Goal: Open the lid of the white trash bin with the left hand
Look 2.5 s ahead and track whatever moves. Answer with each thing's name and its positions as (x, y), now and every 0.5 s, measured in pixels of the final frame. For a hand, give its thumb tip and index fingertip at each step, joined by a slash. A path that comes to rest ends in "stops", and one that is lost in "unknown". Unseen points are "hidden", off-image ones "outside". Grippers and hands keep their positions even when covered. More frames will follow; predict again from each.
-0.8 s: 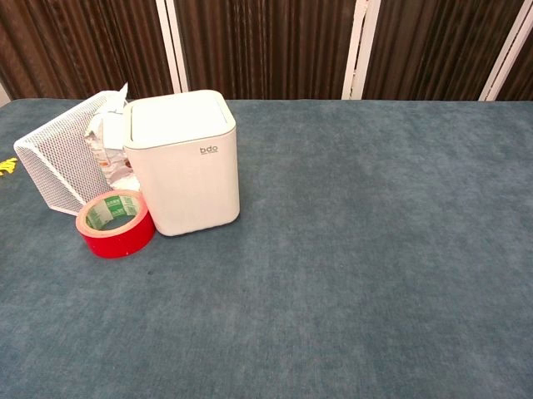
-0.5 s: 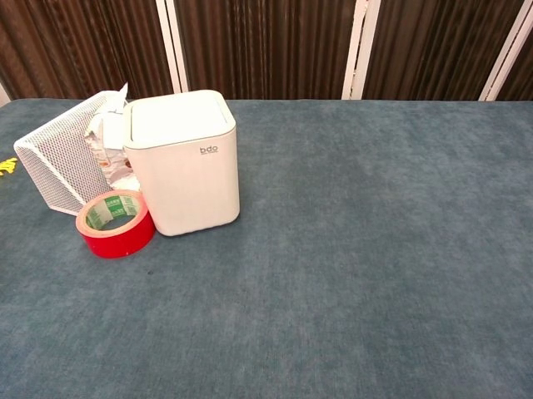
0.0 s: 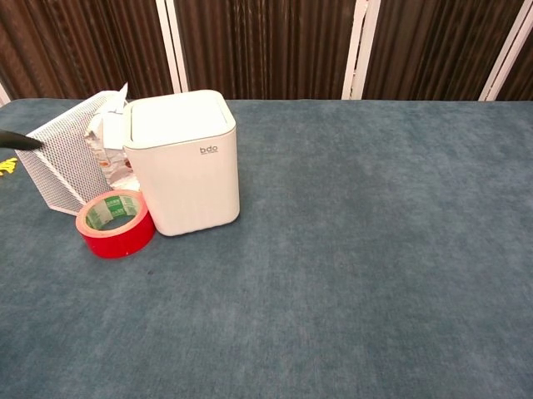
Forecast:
white trash bin lid: (178, 117) (178, 117) (178, 117) (178, 117) (179, 117) (169, 86)
left robot hand: (0, 216)/(43, 145) (95, 170)/(129, 107) (155, 155)/(179, 99) (168, 173)/(188, 120) (169, 187)/(190, 127) (141, 154)/(175, 82)

